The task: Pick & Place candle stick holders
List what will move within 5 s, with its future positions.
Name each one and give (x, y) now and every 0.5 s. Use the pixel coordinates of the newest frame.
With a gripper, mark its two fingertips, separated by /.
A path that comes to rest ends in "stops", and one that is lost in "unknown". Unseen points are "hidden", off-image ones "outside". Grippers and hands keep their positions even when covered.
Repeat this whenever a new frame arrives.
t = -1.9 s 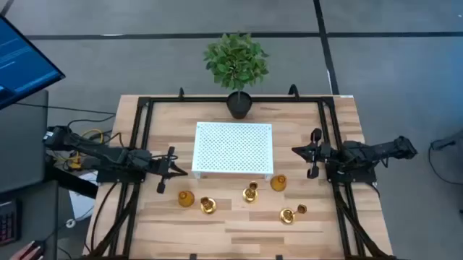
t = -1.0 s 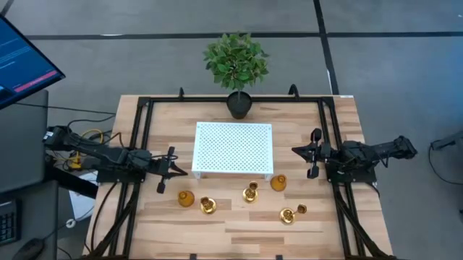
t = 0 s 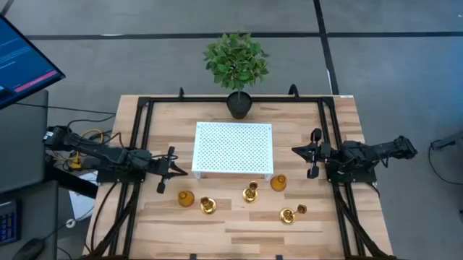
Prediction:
robot's right gripper: (292, 149)/(292, 149) (292, 149)/(292, 149) (292, 148)/(292, 148) (293, 142)/(293, 142) (293, 142)/(293, 142) (295, 173)/(295, 173) (306, 191)/(306, 191) (305, 197)/(301, 191) (301, 205)/(297, 200) (299, 212)/(294, 205) (296, 216)/(290, 208)

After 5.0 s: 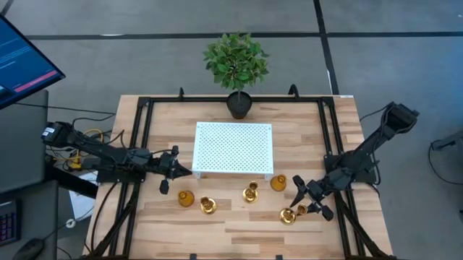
tall gold candlestick holder: (292, 214) (292, 214) (293, 217) (296, 210) (292, 183) (272, 149) (260, 129) (255, 122) stops
robot's right gripper: (296, 216)/(290, 208) (293, 217)/(289, 212) (291, 215)/(291, 214) (291, 213)/(291, 213) (292, 173)/(292, 173) (268, 137)/(268, 137) (256, 119)/(256, 119) (252, 115)/(252, 115) (252, 117)/(252, 117) (253, 121)/(252, 115) (271, 122)/(270, 111)

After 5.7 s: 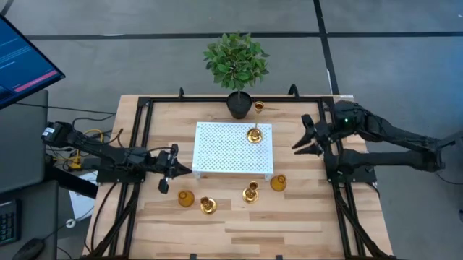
robot's right gripper: (293, 154)/(291, 151) (283, 167)/(283, 166) (274, 180)/(274, 180) (266, 190)/(266, 190) (265, 193)/(265, 193) (256, 199)/(256, 199) (254, 202)/(254, 202) (252, 202)/(252, 202) (250, 201)/(251, 196) (248, 196)/(251, 190) (253, 201)/(254, 198)

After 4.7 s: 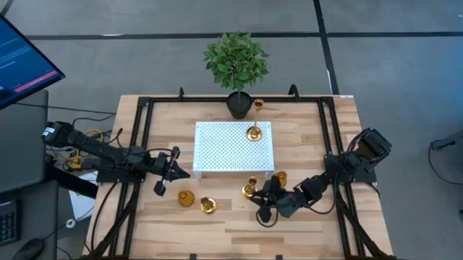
medium gold candlestick holder: (250, 188) (250, 188) (250, 188) (250, 188) (250, 188) (250, 188) (250, 188) (249, 188) (245, 198) (242, 205) (240, 205)
robot's right gripper: (250, 200)/(252, 195) (254, 201)/(256, 198) (254, 208)/(256, 206) (250, 208)/(250, 208) (247, 200)/(247, 200) (248, 201)/(250, 200) (246, 193)/(253, 188) (246, 189)/(249, 187) (249, 198)/(249, 198) (249, 195)/(249, 195) (259, 205)/(259, 205)

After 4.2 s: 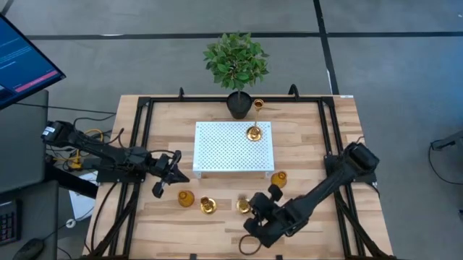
medium gold candlestick holder: (243, 204) (241, 205) (239, 206) (239, 206) (239, 206) (239, 206) (240, 205) (243, 200) (245, 176) (245, 159) (239, 153)
robot's left gripper: (189, 181)/(189, 181) (195, 180)/(195, 181) (197, 182)/(197, 182) (197, 182)/(197, 182) (197, 182)/(197, 182) (197, 182)/(197, 182) (197, 182)/(197, 182) (197, 181)/(196, 181) (212, 170)/(212, 170) (227, 149)/(226, 149) (233, 145)/(232, 147)
robot's right gripper: (248, 202)/(248, 202) (253, 197)/(253, 197) (262, 209)/(262, 209) (249, 205)/(249, 205) (240, 210)/(243, 201) (236, 206)/(240, 198) (238, 203)/(238, 202) (243, 203)/(243, 202) (245, 179)/(245, 179) (242, 156)/(242, 156) (237, 148)/(237, 148)

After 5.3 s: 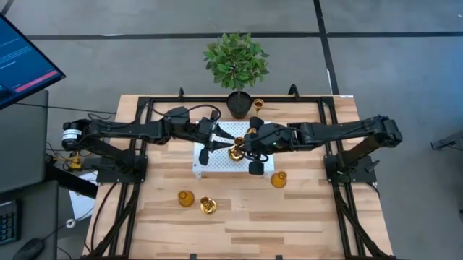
medium gold candlestick holder: (237, 149) (237, 149) (237, 149) (237, 145) (237, 141) (235, 133) (232, 125) (231, 124) (233, 126) stops
robot's left gripper: (235, 140)/(234, 146) (241, 146)/(239, 153) (242, 146)/(241, 151) (241, 148)/(241, 148) (241, 144)/(241, 145) (239, 124)/(239, 124) (236, 118)/(236, 118) (234, 118)/(234, 118) (236, 119)/(236, 120) (237, 121)/(237, 123) (237, 119)/(238, 124)
robot's right gripper: (235, 148)/(235, 148) (235, 148)/(235, 148) (235, 148)/(235, 148) (235, 148)/(235, 148) (250, 157)/(250, 151) (269, 163)/(269, 163) (276, 169)/(276, 169) stops

